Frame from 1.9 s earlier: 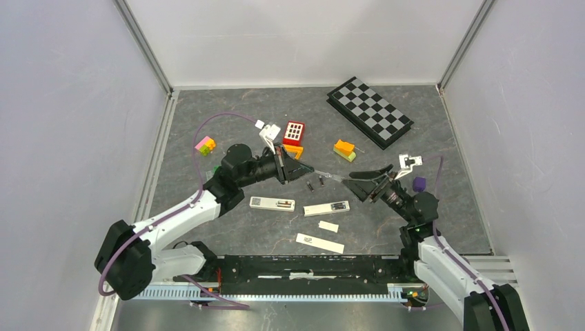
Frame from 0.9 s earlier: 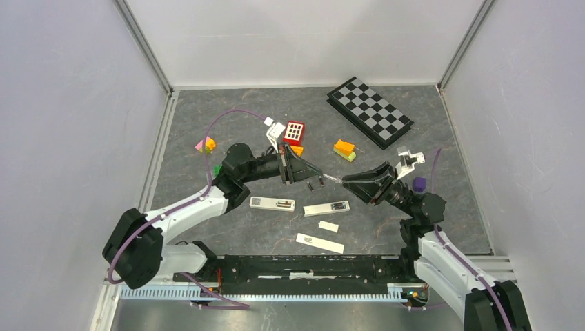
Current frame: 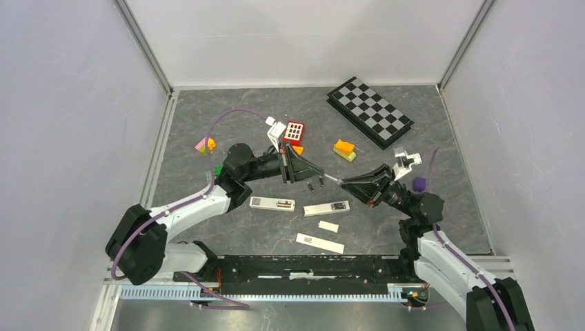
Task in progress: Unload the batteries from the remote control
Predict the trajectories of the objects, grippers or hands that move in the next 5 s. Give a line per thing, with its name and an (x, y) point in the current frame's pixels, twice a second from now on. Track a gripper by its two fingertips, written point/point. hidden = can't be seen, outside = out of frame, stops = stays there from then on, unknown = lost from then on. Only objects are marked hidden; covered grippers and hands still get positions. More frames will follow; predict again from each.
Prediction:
robot's left gripper: (323, 170)/(323, 170) (324, 171)/(324, 171) (307, 161)/(315, 167) (281, 160)/(298, 166) (298, 176)/(313, 191) (304, 195)/(318, 213) (306, 196)/(317, 215) (306, 199)/(314, 214) (307, 203)/(312, 214) stops
robot's right gripper: (340, 183)/(341, 180) (343, 182)/(343, 180) (341, 182)/(341, 180) (339, 185)/(339, 183) (350, 174)/(352, 173) (361, 187)/(363, 185) (359, 190)/(362, 189) (357, 192)/(360, 191) (357, 193)/(359, 192) (356, 194)/(358, 192) (355, 197)/(358, 196)

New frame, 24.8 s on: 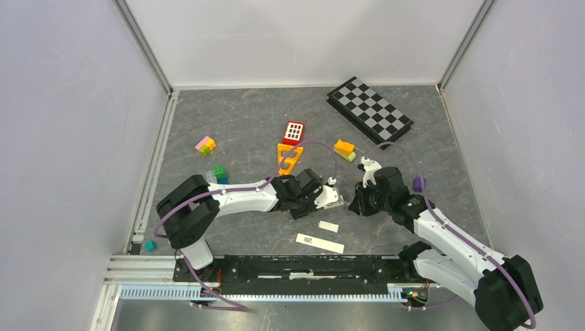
clear-handled screwdriver: (348, 207) (346, 208) (344, 210) (344, 210) (344, 209) (344, 208) (346, 203) (354, 188) (367, 183) hidden hidden
small black battery: (334, 203) (333, 203) (332, 204) (332, 204) (332, 204) (332, 204) hidden hidden (326, 193) stops
robot's left gripper: (303, 207)/(305, 214) (302, 207)/(304, 215) (302, 207)/(304, 215) (302, 208)/(304, 215) (302, 208)/(304, 215) (302, 208)/(304, 215) (302, 208)/(304, 215) (301, 201)/(306, 218) (300, 183)/(312, 206) (277, 162)/(298, 176) (264, 159)/(287, 169)
robot's right gripper: (350, 206)/(353, 206) (345, 212)/(348, 211) (344, 214)/(346, 213) (345, 211)/(348, 210) (346, 209)/(349, 208) (343, 214)/(345, 213) (344, 207)/(347, 206) (356, 193)/(358, 192) (369, 186)/(372, 186) (366, 199)/(369, 199) (364, 200)/(367, 199)

